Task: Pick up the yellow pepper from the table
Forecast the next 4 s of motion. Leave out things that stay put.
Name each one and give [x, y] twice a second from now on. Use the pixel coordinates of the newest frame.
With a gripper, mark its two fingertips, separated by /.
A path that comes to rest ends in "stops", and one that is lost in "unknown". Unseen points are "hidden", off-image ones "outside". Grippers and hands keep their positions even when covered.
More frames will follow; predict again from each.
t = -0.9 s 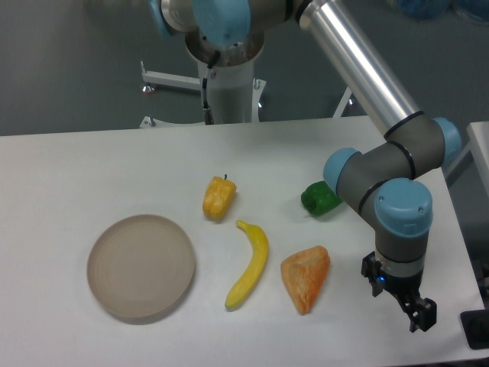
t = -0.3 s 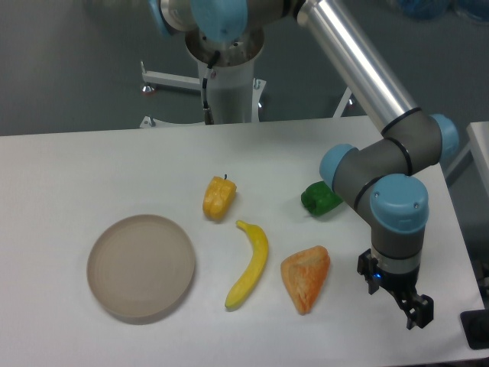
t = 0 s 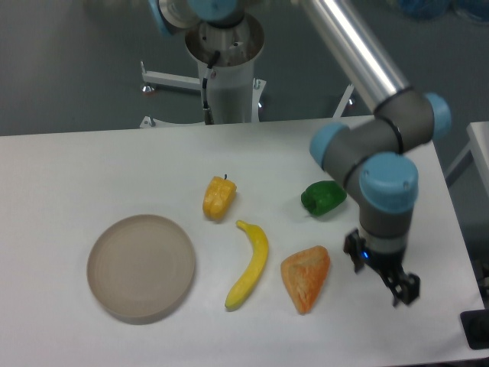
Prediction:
yellow pepper: [219, 198] [219, 198] [219, 198] [219, 198] [219, 198] [217, 198] [217, 200] [250, 219] [294, 252]
gripper: [400, 311]/[363, 279] [330, 221]/[296, 193] [271, 203]/[235, 185] [245, 197]/[210, 180] [236, 195]/[203, 177] [234, 194]/[202, 176] [226, 194]/[212, 186] [256, 206]/[240, 196] [313, 255]/[298, 243]

